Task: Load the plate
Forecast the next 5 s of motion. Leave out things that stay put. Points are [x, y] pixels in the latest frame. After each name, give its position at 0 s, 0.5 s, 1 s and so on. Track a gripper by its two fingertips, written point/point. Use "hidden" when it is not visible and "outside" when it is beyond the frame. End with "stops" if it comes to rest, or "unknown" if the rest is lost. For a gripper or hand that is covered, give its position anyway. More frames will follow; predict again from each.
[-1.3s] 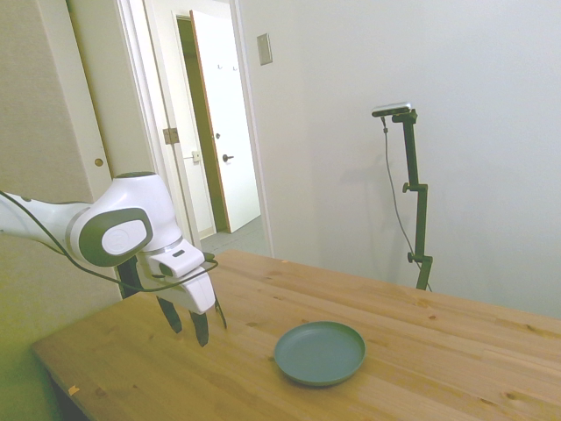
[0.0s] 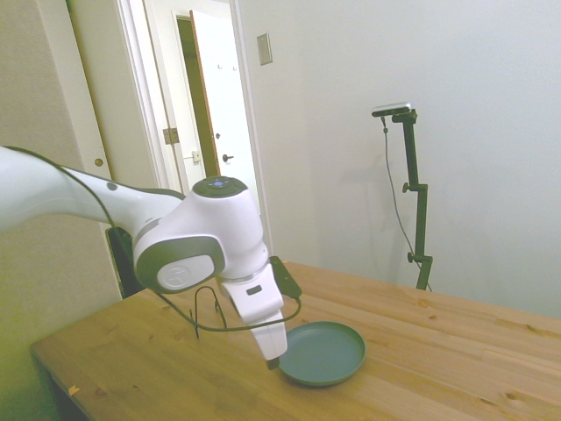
green plate: [320, 353] [320, 353] [320, 353] [320, 353] [320, 353] [320, 353] [318, 354] [309, 347] [292, 296] [261, 268] [234, 245]
robot gripper: [273, 368]/[263, 341] [305, 384]/[294, 354] [320, 390]/[308, 360] [326, 392]/[315, 363] [329, 394]/[319, 366] [335, 395]/[326, 372] [336, 384]/[333, 379] [323, 374]/[321, 369] [288, 309]/[287, 304] [254, 275]/[255, 271] [225, 247]/[228, 243]

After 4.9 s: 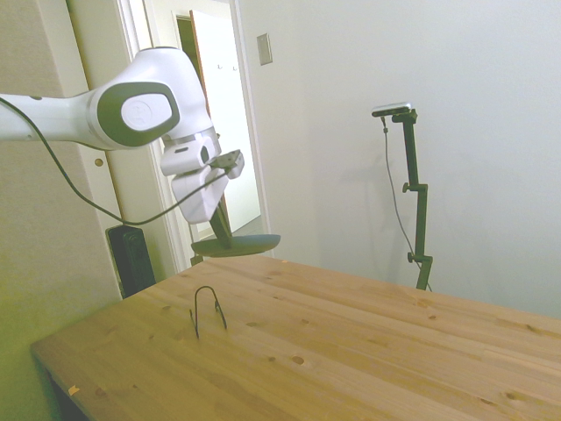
green plate: [236, 245] [227, 245] [218, 245] [209, 246] [206, 253] [203, 260] [201, 267] [203, 275] [204, 283] [208, 285] [209, 286]
robot gripper: [227, 247]/[230, 244] [217, 244]/[220, 240] [207, 240]/[210, 237] [197, 236]/[201, 233] [198, 240]/[201, 237] [199, 244]/[201, 241] [201, 249]/[202, 245] [202, 254]/[204, 251] [204, 259]/[206, 256] [208, 261]/[209, 258] [208, 263]/[210, 260]

